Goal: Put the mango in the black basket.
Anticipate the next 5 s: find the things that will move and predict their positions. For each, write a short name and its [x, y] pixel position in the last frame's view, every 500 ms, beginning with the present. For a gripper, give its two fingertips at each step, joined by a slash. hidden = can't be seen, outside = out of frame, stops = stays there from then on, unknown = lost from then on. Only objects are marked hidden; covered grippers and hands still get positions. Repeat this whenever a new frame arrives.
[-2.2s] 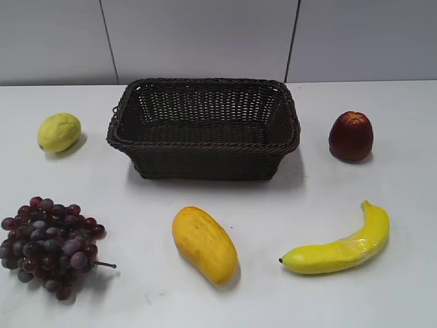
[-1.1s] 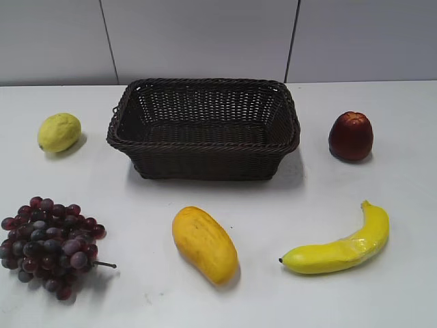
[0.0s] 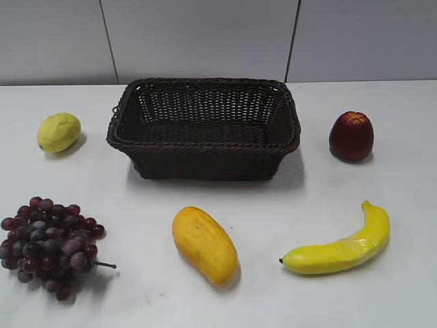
orange-yellow mango: [205, 245] [205, 245] [205, 245] [205, 245] [205, 245] [204, 249] [202, 250] [185, 173] [164, 63] [180, 54] [203, 72]
robot's right gripper: outside [405, 178]/outside [286, 187]/[325, 169] [187, 261]/[223, 228] [192, 236]/[226, 205] [193, 264]/[226, 233] [203, 281]/[233, 250] [196, 254]/[226, 226] [166, 99]/[200, 74] [204, 55]/[237, 41] [197, 100]/[228, 87]

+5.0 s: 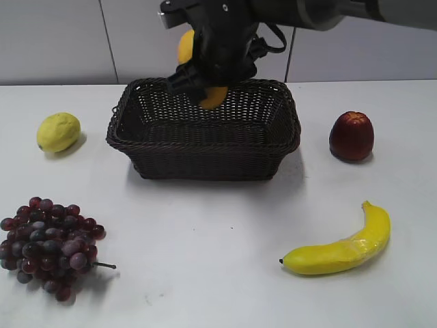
orange-yellow mango: [202, 70] [218, 104] [225, 119] stops
robot's right gripper: [197, 97]/[227, 84] [204, 105]/[239, 88] [253, 90]/[289, 69] [332, 47]/[372, 40] [430, 60]/outside outside outside outside outside outside outside

